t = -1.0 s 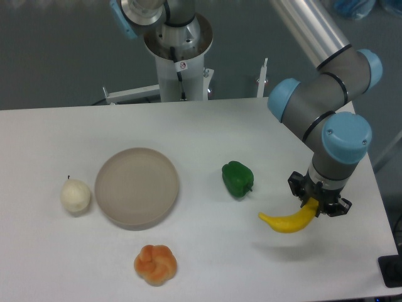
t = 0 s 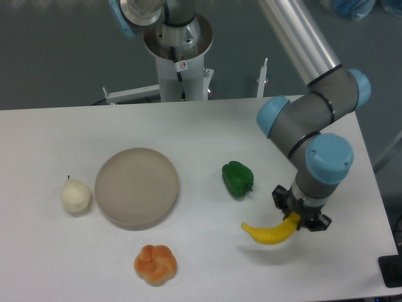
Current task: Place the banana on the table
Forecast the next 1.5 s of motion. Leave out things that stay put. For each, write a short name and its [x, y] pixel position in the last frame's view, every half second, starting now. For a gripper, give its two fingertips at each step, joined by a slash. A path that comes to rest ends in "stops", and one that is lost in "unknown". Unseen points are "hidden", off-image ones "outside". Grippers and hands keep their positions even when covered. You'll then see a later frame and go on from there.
yellow banana: [272, 232] [244, 246] [241, 246] [239, 245]
robot gripper: [285, 218]/[300, 228] [258, 233]/[272, 243] [257, 229]/[279, 245] [257, 224]/[285, 246]

